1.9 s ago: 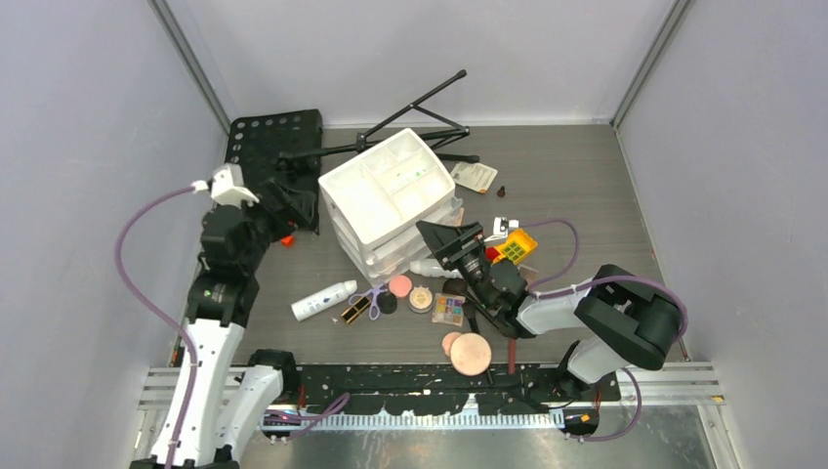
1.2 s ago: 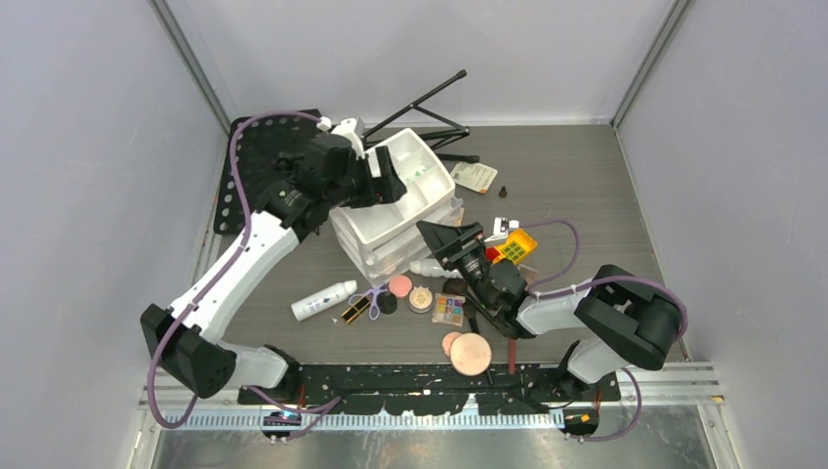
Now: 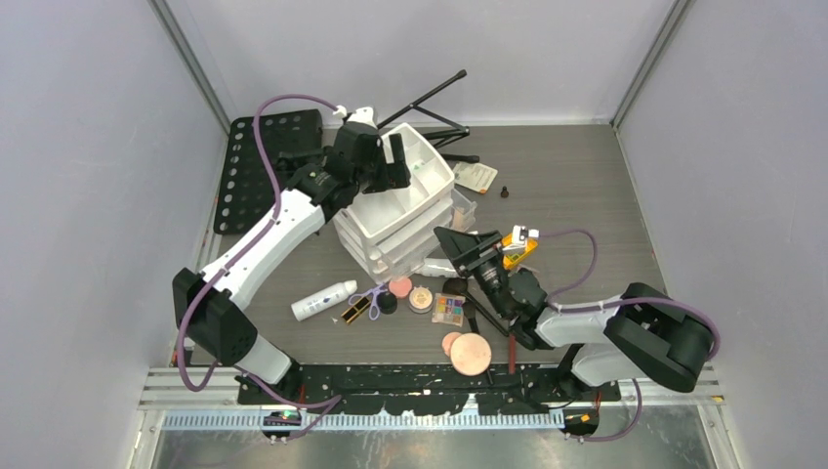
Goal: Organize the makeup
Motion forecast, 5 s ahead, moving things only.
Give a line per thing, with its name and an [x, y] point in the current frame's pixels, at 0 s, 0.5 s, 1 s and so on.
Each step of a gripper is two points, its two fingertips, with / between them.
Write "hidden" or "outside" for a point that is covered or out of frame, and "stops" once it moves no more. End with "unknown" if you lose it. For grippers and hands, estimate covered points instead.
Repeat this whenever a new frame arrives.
white drawer organizer: [392, 200] [392, 197] [386, 194] [379, 189] [376, 189] stops
clear plastic drawer: [419, 234] [423, 233] [420, 226] [415, 217] [410, 217] stops
robot's left gripper: [371, 178]/[407, 173] [370, 177]/[406, 172] [370, 175]/[406, 170] [354, 163]/[391, 158] stops
robot's right gripper: [436, 227]/[440, 237] [472, 228]/[470, 236] [479, 216]/[499, 229] [468, 207]/[508, 213] [436, 191]/[474, 195] [438, 200]/[475, 203] [452, 203]/[490, 205] [456, 201]/[495, 204] [437, 219]/[475, 220] [446, 220]/[484, 222] [444, 217]/[482, 218]

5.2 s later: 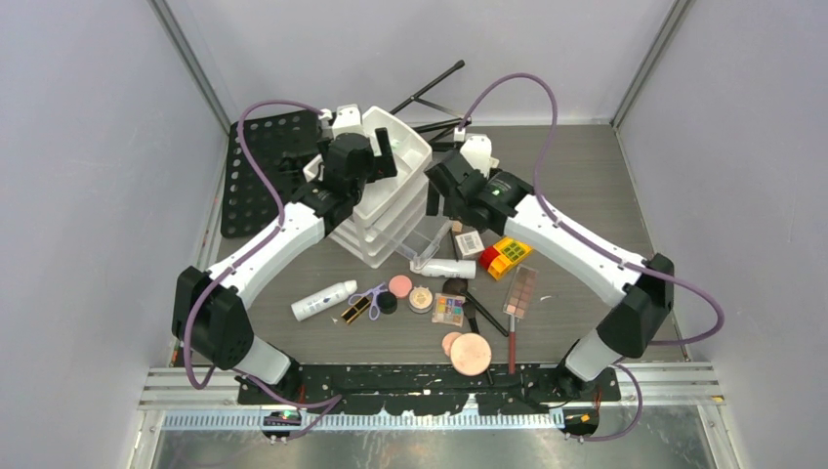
white drawer organizer: [371, 187] [360, 194] [357, 196] [358, 195] [363, 190] [368, 185] stops
robot's left gripper: [350, 161]/[387, 155] [340, 166]/[380, 159] [318, 185]/[359, 179] [335, 174]/[372, 171] [343, 165]/[371, 165] [357, 161]/[382, 166] [348, 157]/[383, 161] [288, 161]/[329, 153] [262, 225]/[297, 205] [267, 242]/[300, 223] [272, 248]/[304, 230]
robot's right gripper: [439, 204]/[478, 207] [499, 219]/[541, 222] [507, 245]/[547, 245] [497, 255]/[536, 256] [499, 259]/[538, 260] [499, 262]/[537, 263] [500, 260]/[539, 262] [502, 259]/[541, 261] [495, 268]/[532, 267] [489, 296]/[515, 295] [483, 304]/[501, 304]

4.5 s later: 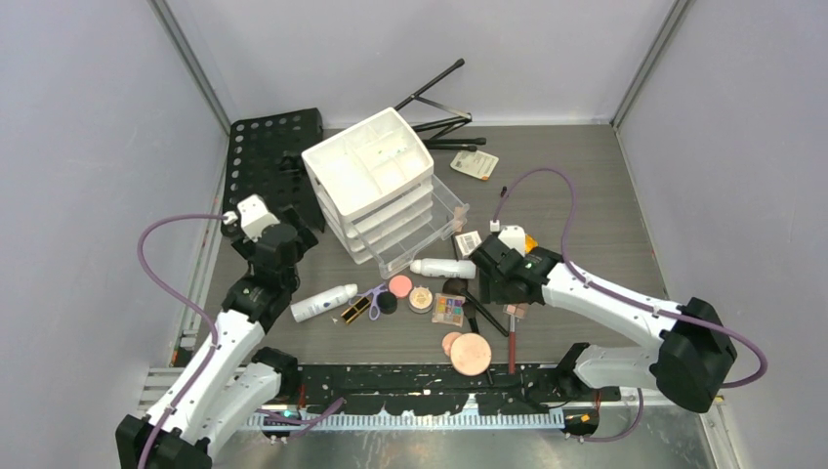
large black powder brush: [475, 304] [472, 307] [472, 307] [472, 307] [473, 307] [473, 307] [477, 306] [486, 300] [491, 279] [462, 242] [431, 210]
robot's right gripper: [489, 296]/[515, 295] [483, 304]/[501, 304] [483, 302]/[499, 302] [481, 308]/[496, 308] [478, 312]/[494, 312] [479, 318]/[494, 318] [482, 318]/[490, 317] [489, 313]/[493, 313] [498, 302]/[502, 302] [466, 257]/[471, 256] [425, 221]/[429, 222]

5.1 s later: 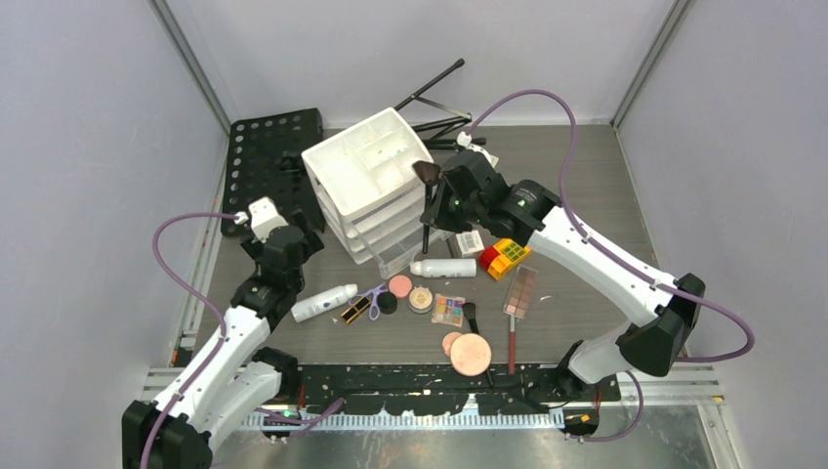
large black powder brush: [426, 205] [423, 200] [432, 212] [434, 212] [435, 210] [432, 211] [429, 212] [426, 212] [426, 183] [413, 193] [405, 200]
robot's right gripper: [425, 219]/[429, 220] [422, 213]/[427, 214] [438, 223]/[443, 222] [443, 225]/[447, 223] [443, 221]/[447, 219] [441, 226]/[445, 224] [440, 226]/[444, 224] [429, 223]/[433, 223] [417, 195]/[421, 198] [418, 193]/[420, 197] [395, 209]/[397, 213]

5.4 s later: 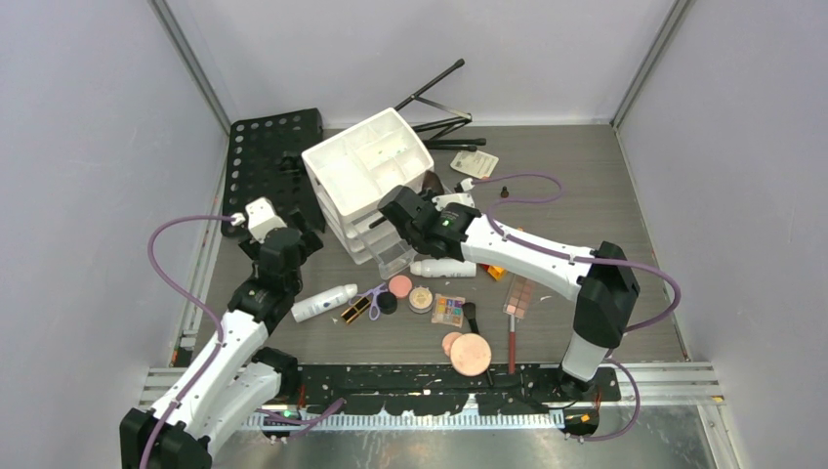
slim red lip gloss: [511, 345] [511, 345] [511, 345] [511, 345] [511, 345] [511, 345] [511, 345] [509, 334] [506, 322] [503, 311] [462, 263]
robot's right gripper: [396, 210]/[398, 214] [391, 208]/[400, 223] [398, 187]/[408, 203] [479, 210]/[497, 221] [520, 258]/[540, 271] [503, 312]/[524, 321] [496, 328]/[517, 335] [497, 333]/[511, 339] [499, 336]/[504, 338] [506, 301]/[511, 303] [484, 232]/[489, 234]

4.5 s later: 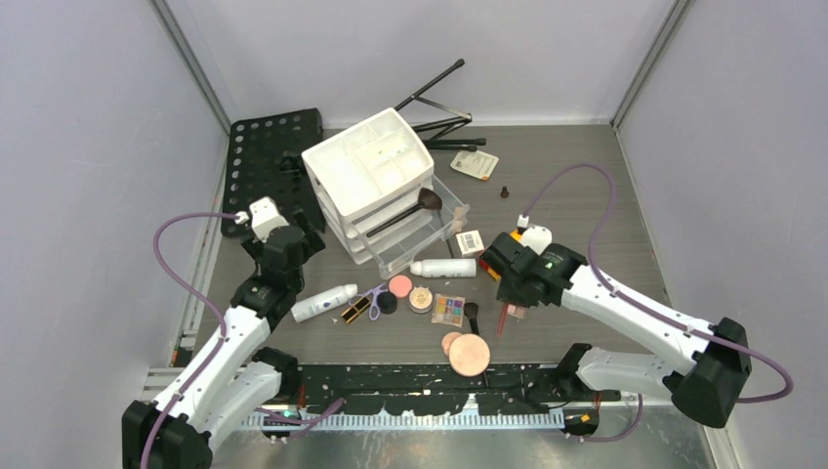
slim red lip gloss: [503, 310] [458, 259] [413, 208] [400, 205] [393, 206] hidden hidden hidden hidden hidden hidden
robot's right gripper: [506, 297]/[511, 298] [478, 226]/[484, 228] [419, 193]/[422, 197] [403, 195]/[406, 199] [399, 202]/[401, 207] [395, 202]/[402, 213] [428, 183]/[437, 191] [505, 241]/[519, 245] [481, 307]/[496, 309] [469, 327]/[484, 327] [474, 322]/[479, 322]

